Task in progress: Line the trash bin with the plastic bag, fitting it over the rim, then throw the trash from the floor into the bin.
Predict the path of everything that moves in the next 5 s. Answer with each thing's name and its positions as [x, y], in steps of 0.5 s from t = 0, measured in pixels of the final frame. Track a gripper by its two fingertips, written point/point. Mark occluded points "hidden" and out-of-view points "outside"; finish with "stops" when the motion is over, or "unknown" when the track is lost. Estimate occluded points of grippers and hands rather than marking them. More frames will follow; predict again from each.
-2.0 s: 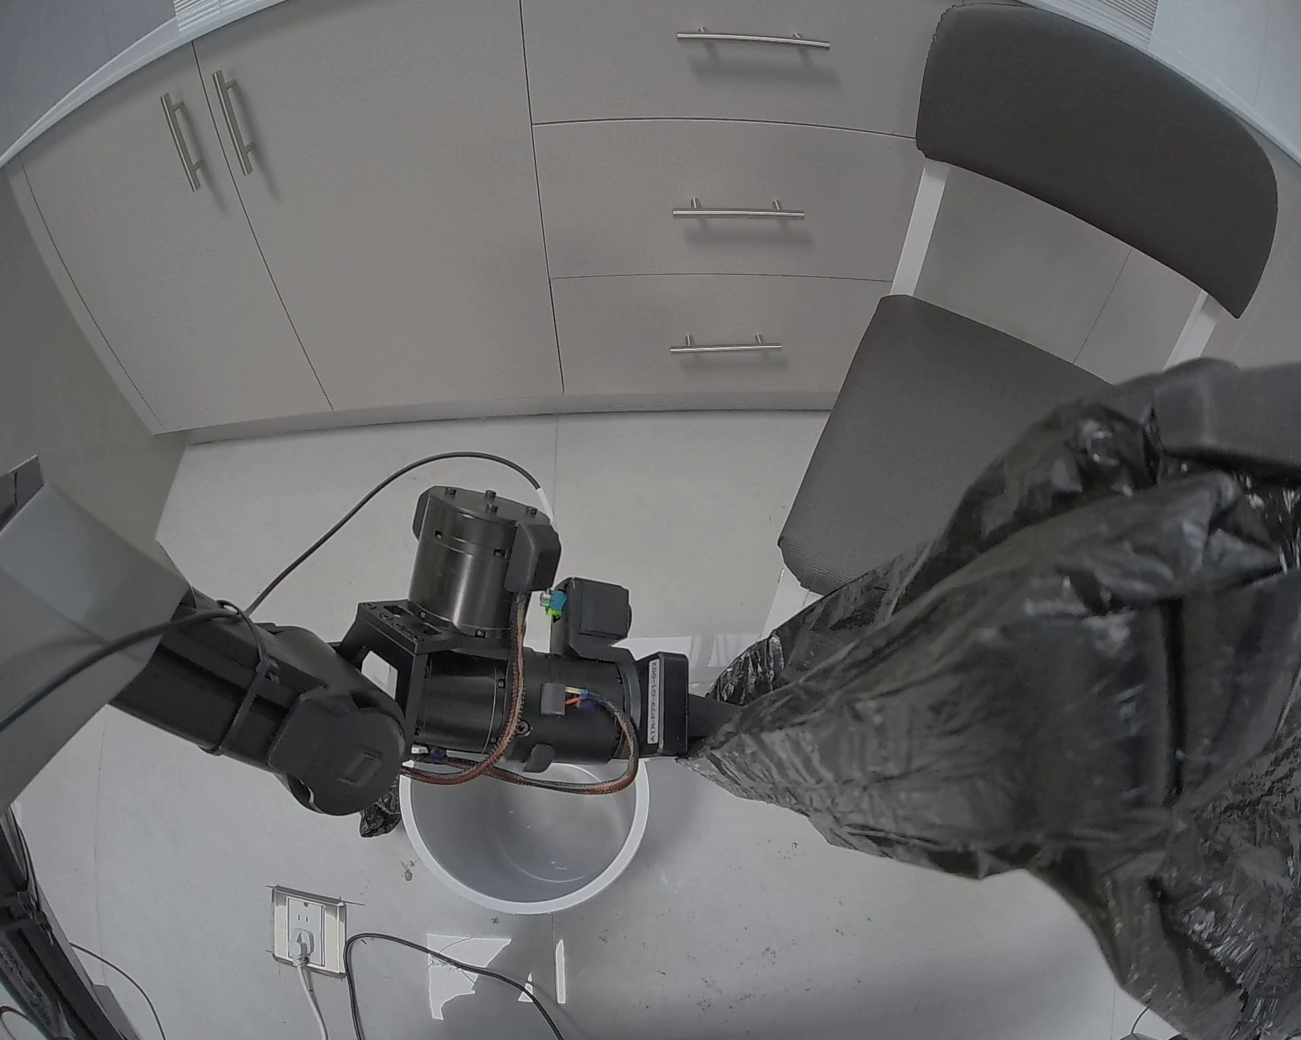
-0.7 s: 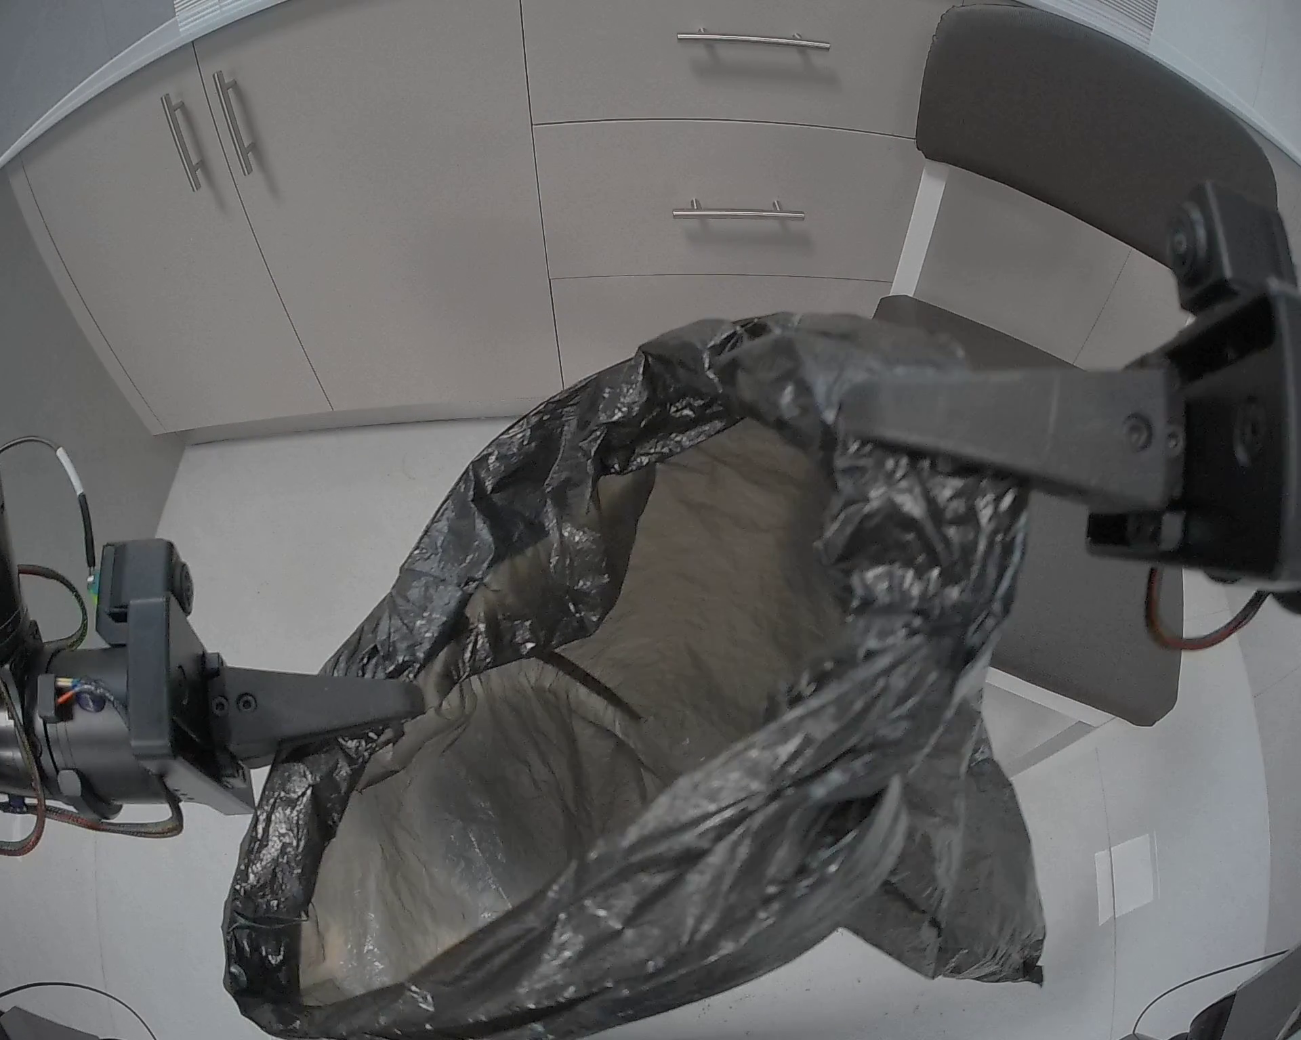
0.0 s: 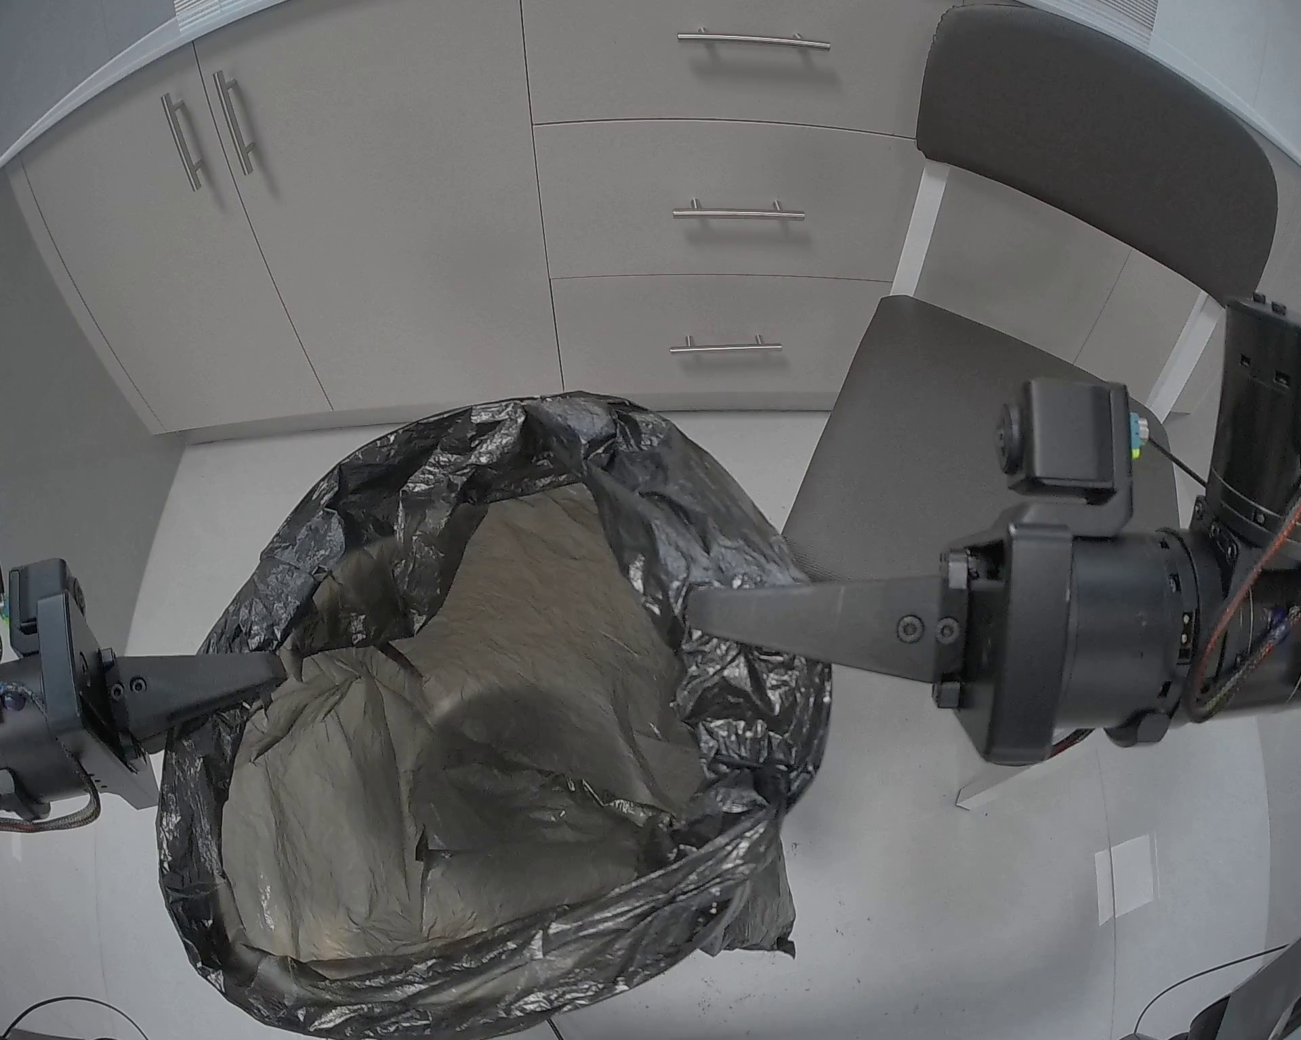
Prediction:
black plastic bag: [494, 719] [508, 723] [515, 728] [515, 738] [511, 752] [527, 753] [543, 755] [554, 756] [556, 757] stops
robot's left gripper: [276, 674]/[275, 670] [326, 689]/[326, 685] [368, 698]/[368, 693] [368, 648]/[369, 643] [374, 673]/[376, 670] [367, 682]/[370, 680] [391, 707]/[394, 705] [393, 709]/[396, 707] [394, 706]/[397, 704] [405, 731]/[408, 729] [404, 739]/[407, 737]
robot's right gripper: [696, 604]/[699, 604] [675, 611]/[679, 610] [643, 627]/[647, 626] [539, 656]/[544, 656] [499, 668]/[504, 667] [515, 656]/[519, 655] [525, 655]/[529, 655] [530, 651]/[534, 651] [534, 657]/[538, 657] [548, 674]/[552, 673] [545, 695]/[549, 694]

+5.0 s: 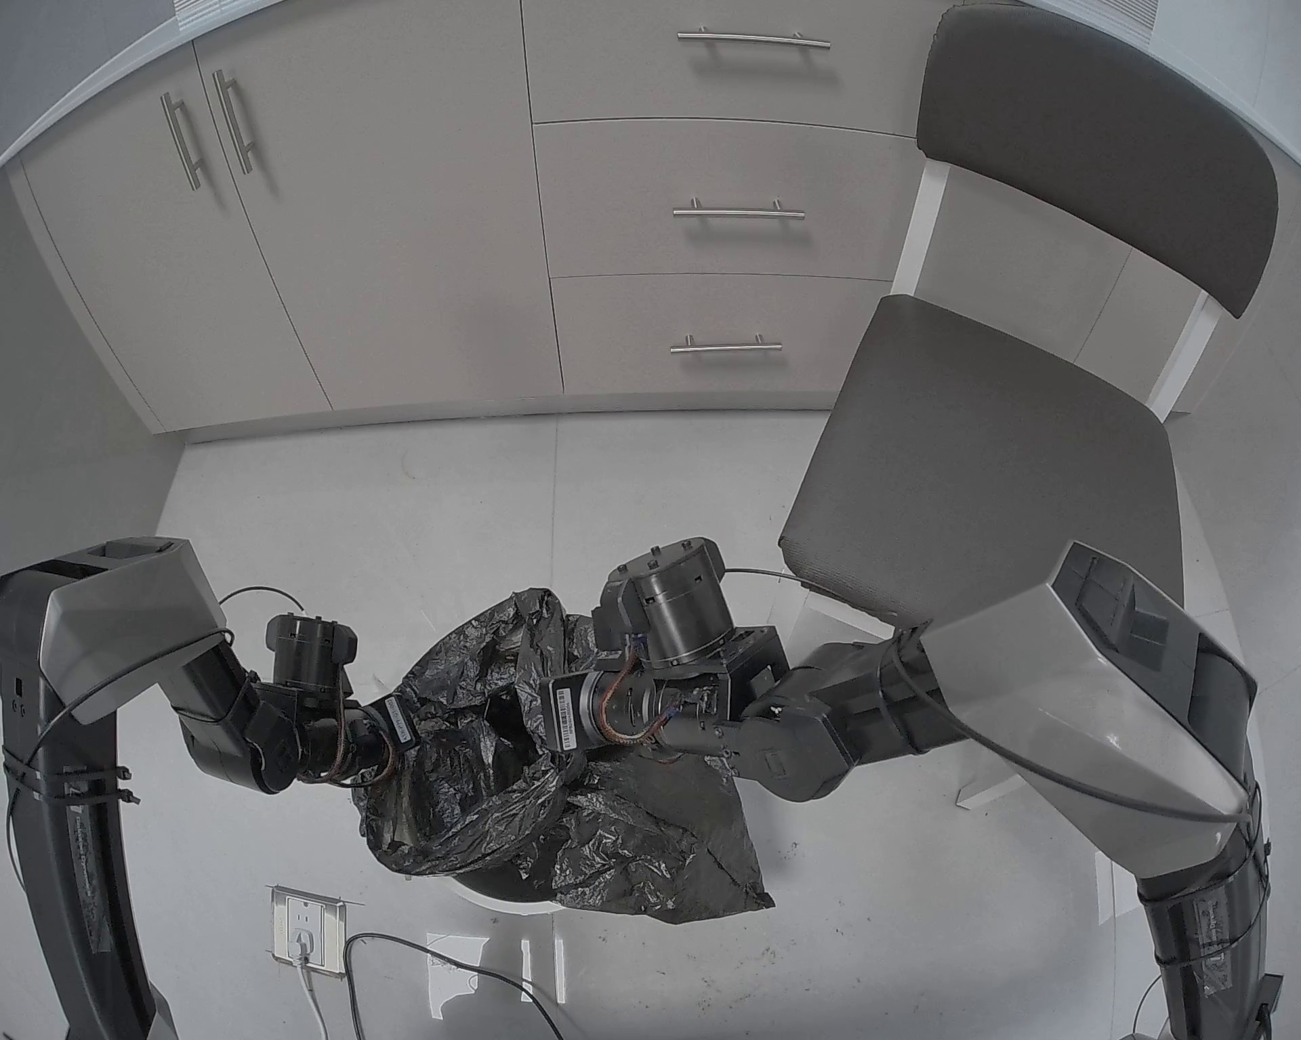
black plastic bag: [561, 766] [561, 768] [567, 772] [573, 777] [578, 780] [584, 779] [590, 778] stops
robot's left gripper: [404, 739]/[407, 737] [403, 736]/[407, 734] [370, 740]/[440, 708] [374, 682]/[453, 646] [461, 715]/[550, 713] [474, 774]/[554, 812] [476, 749]/[556, 794] [477, 780]/[556, 823] [510, 807]/[513, 809] [510, 792]/[514, 794] [508, 791]/[512, 793]
robot's right gripper: [545, 695]/[549, 694] [550, 700]/[554, 699] [553, 693]/[556, 693] [543, 689]/[547, 688] [539, 676]/[543, 676] [537, 664]/[541, 663] [531, 663]/[536, 662] [528, 661]/[532, 660] [522, 663]/[526, 662] [527, 669]/[531, 668] [541, 661]/[558, 657]

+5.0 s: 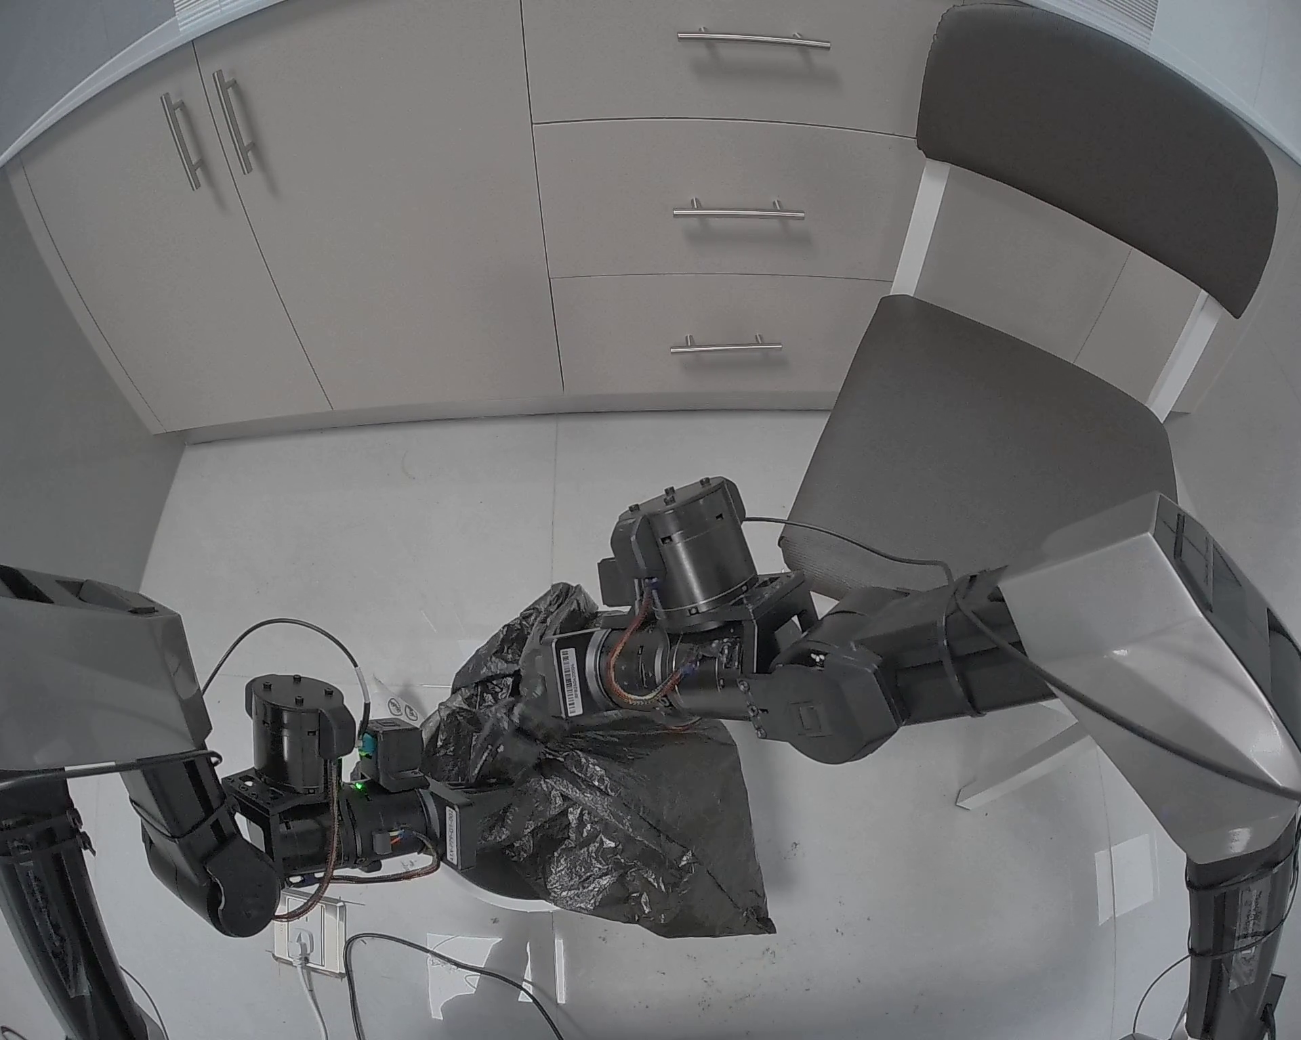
black plastic bag: [598, 776] [599, 775] [601, 774] [602, 774] [602, 774] [602, 774] [603, 770] [605, 761] [593, 753] [573, 748] [569, 752]
robot's left gripper: [508, 791]/[512, 793] [509, 787]/[512, 789] [507, 771]/[511, 773] [507, 770]/[511, 771] [507, 769]/[511, 770] [508, 767]/[512, 769] [510, 765]/[514, 767] [509, 763]/[513, 764] stops
robot's right gripper: [541, 661]/[558, 657] [531, 679]/[635, 658] [632, 754]/[727, 722] [656, 829]/[748, 780] [637, 830]/[727, 780] [624, 805]/[714, 759] [635, 797]/[697, 765] [638, 752]/[641, 750] [593, 763]/[597, 761] [555, 754]/[558, 752] [565, 785]/[569, 783]

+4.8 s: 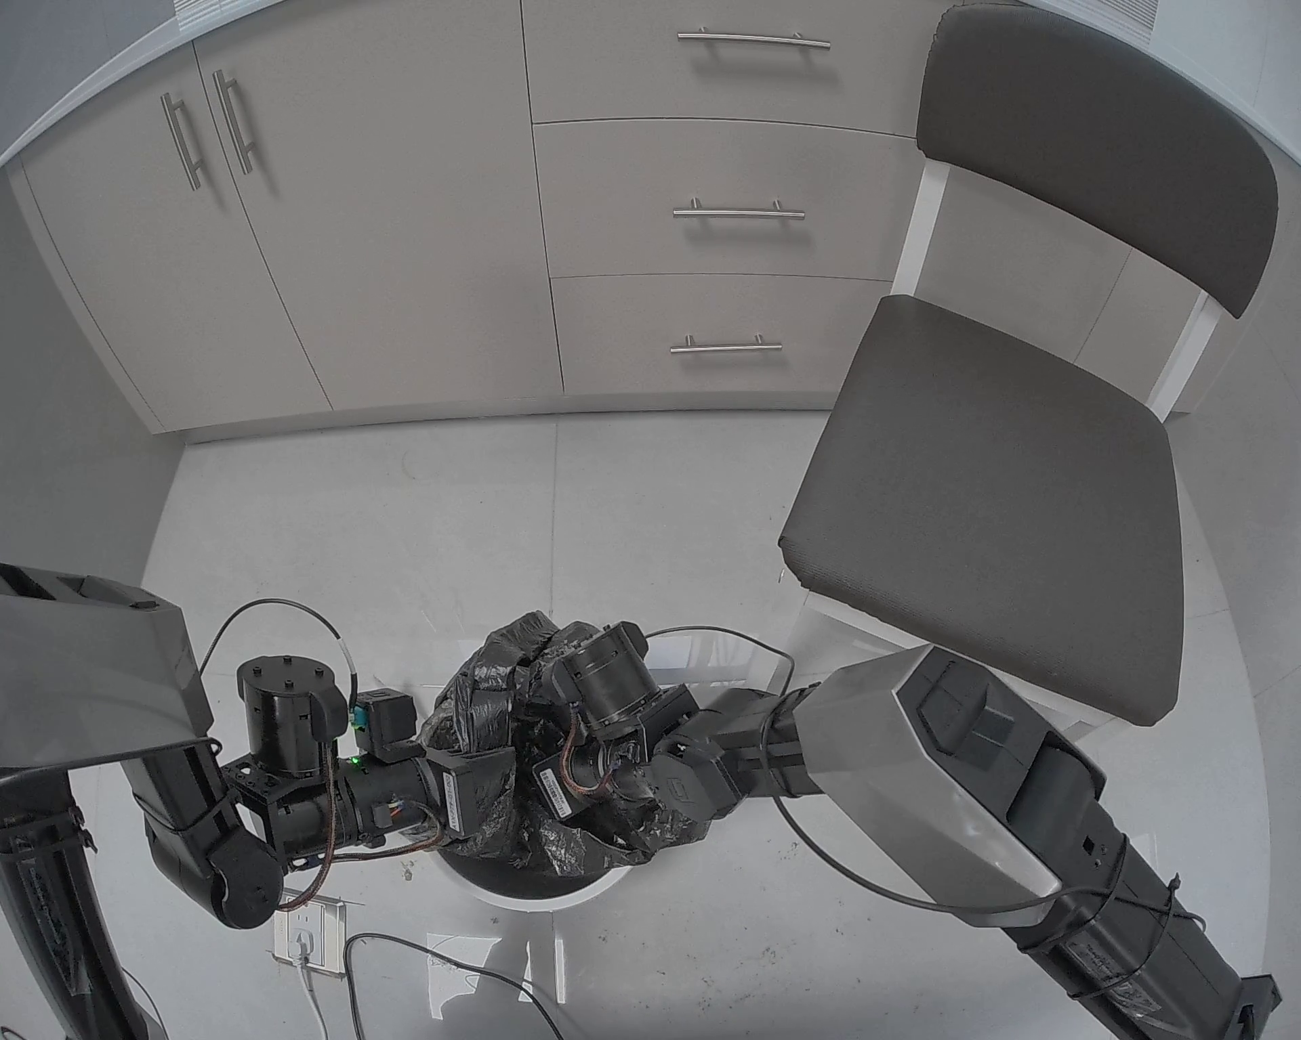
black plastic bag: [569, 750] [569, 756] [565, 761] [561, 766] [563, 766] [563, 766] [563, 766] [559, 766] [541, 764] stops
robot's right gripper: [553, 768]/[557, 766] [585, 816]/[588, 814] [552, 831]/[603, 801] [499, 779]/[586, 732] [545, 771]/[639, 720] [623, 755]/[726, 711] [632, 789]/[732, 748] [674, 776]/[678, 775] [612, 773]/[617, 772] [554, 767]/[558, 766] [576, 799]/[579, 798]

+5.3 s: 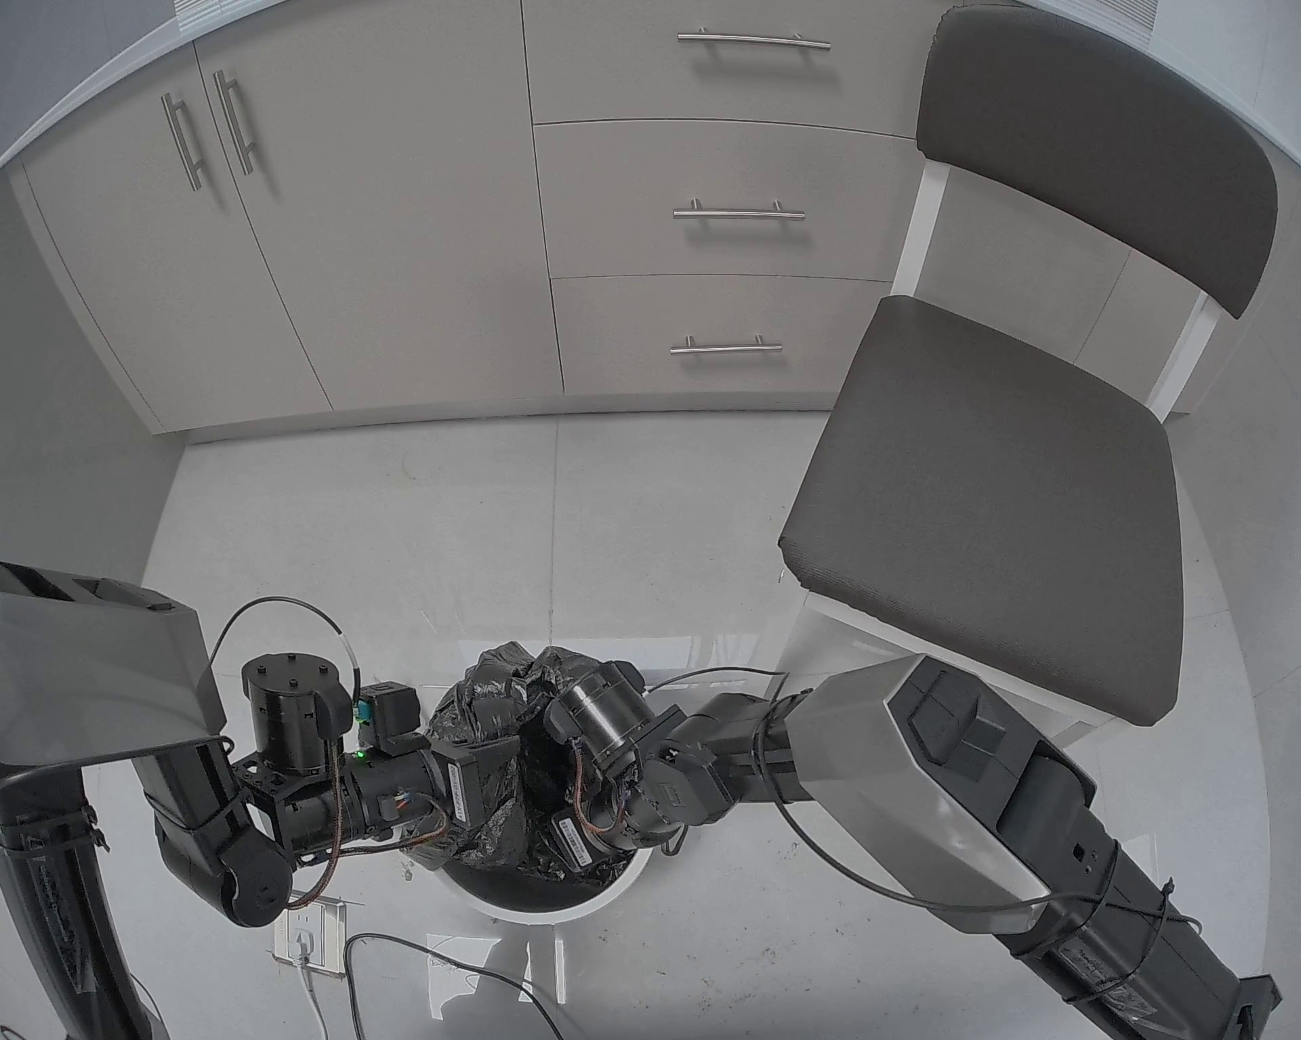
robot's left gripper: [514, 743]/[518, 744] [515, 745]/[519, 746] [514, 744]/[518, 745] [516, 742]/[520, 743] [516, 743]/[519, 744] [516, 743]/[520, 744] [516, 742]/[520, 743] [516, 739]/[519, 740] [529, 737]/[533, 739] [567, 758]/[572, 760] [620, 805]/[624, 807]
robot's right gripper: [582, 838]/[585, 836] [556, 874]/[581, 860] [503, 866]/[590, 818] [529, 803]/[623, 755] [551, 781]/[644, 736] [529, 796]/[619, 754] [541, 847]/[625, 805] [541, 863]/[624, 819] [571, 838]/[663, 785] [590, 772]/[690, 724] [601, 755]/[702, 710]

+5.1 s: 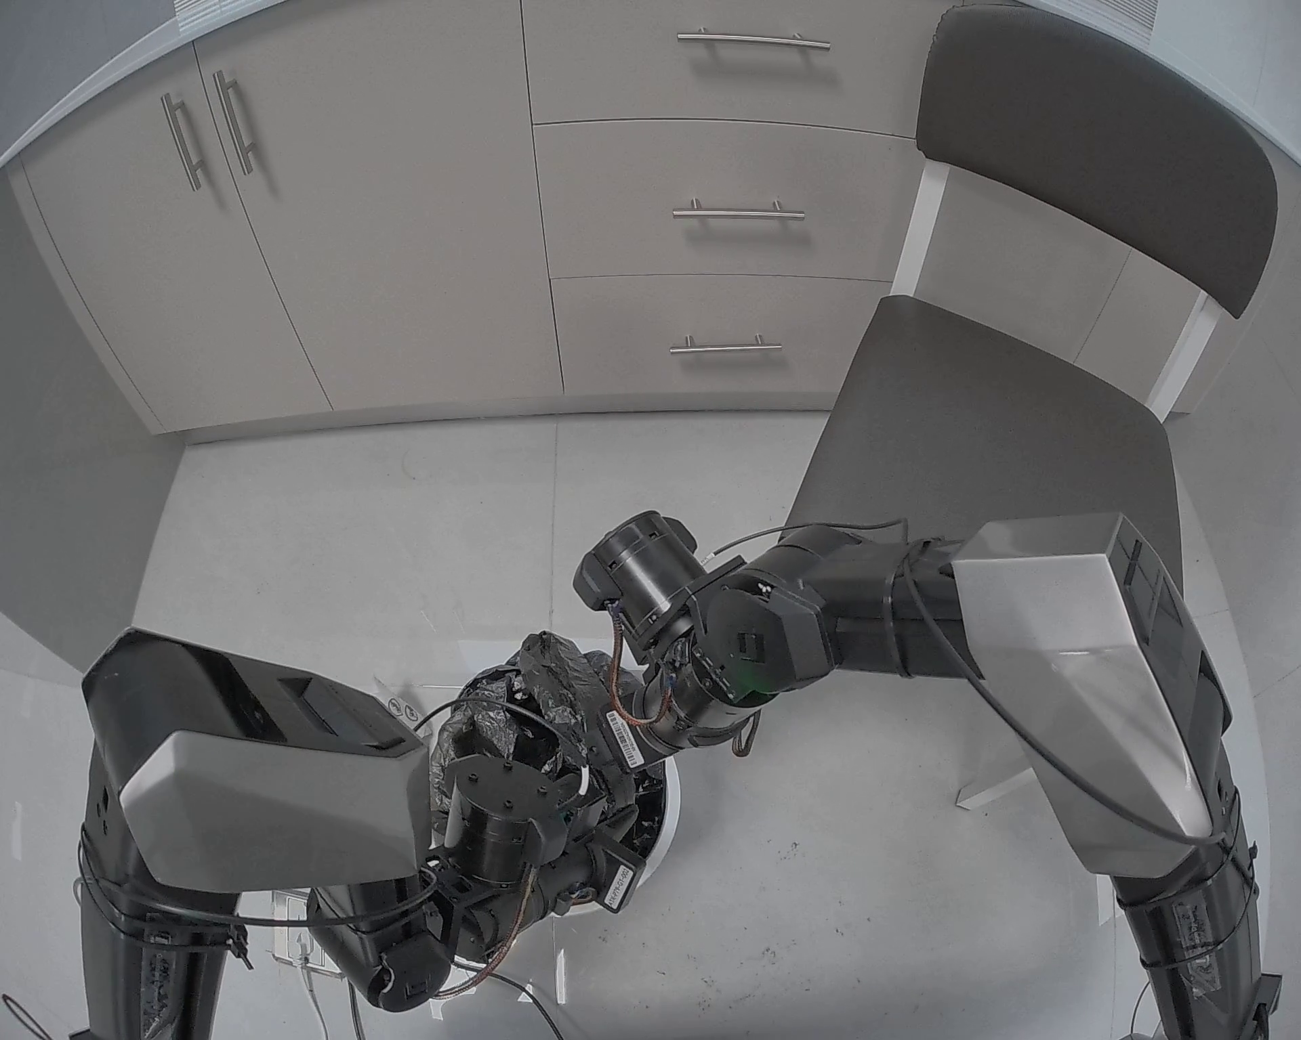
robot's left gripper: [629, 809]/[633, 812] [652, 830]/[656, 833] [670, 839]/[674, 841] [676, 852]/[681, 855] [670, 881]/[675, 884] [675, 907]/[679, 910] [657, 913]/[661, 916] [647, 924]/[651, 927] [652, 925]/[656, 928] [654, 929]/[659, 932] [609, 910]/[692, 973]
robot's right gripper: [599, 754]/[701, 710] [584, 767]/[686, 721] [560, 799]/[661, 748] [595, 817]/[689, 768] [627, 800]/[720, 755] [646, 787]/[738, 745] [655, 778]/[747, 737] [663, 765]/[756, 726] [679, 755]/[771, 715] [691, 769]/[782, 726] [697, 767]/[788, 725]

